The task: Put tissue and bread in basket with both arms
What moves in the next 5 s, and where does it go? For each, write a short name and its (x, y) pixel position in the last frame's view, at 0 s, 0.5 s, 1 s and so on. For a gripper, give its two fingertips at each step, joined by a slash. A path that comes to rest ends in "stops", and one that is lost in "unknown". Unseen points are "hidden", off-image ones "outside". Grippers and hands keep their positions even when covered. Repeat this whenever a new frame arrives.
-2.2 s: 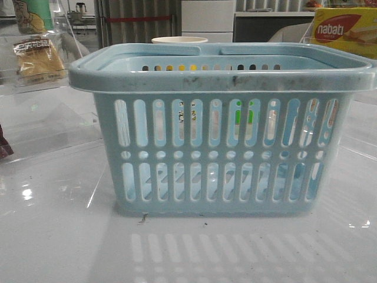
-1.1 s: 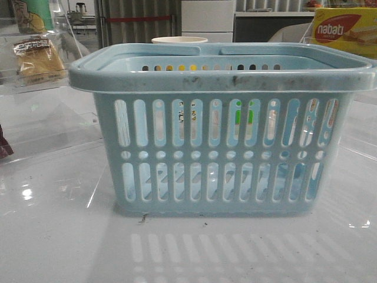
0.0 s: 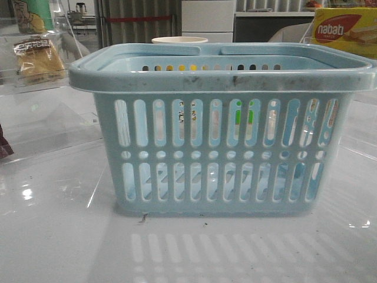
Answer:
small black tissue pack: hidden hidden hidden hidden hidden hidden hidden hidden hidden (272, 57) (269, 91)

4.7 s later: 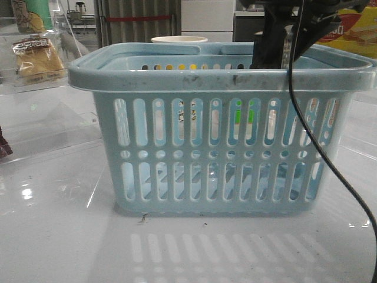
packaged bread: (39, 59) (39, 59) (39, 59) (39, 59) (39, 59) (39, 59) (39, 59) (37, 56) (32, 47) hidden hidden
small black tissue pack: (272, 57) (266, 114) (260, 171) (259, 181) stops
left gripper: outside outside outside outside outside (14, 45)/(0, 41) (31, 63)/(1, 61) (34, 66)/(5, 64) (19, 55)/(2, 53) outside outside

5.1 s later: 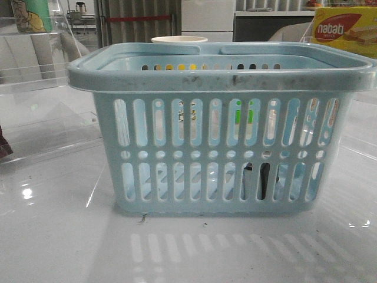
packaged bread: hidden (202, 53) (175, 149) stops

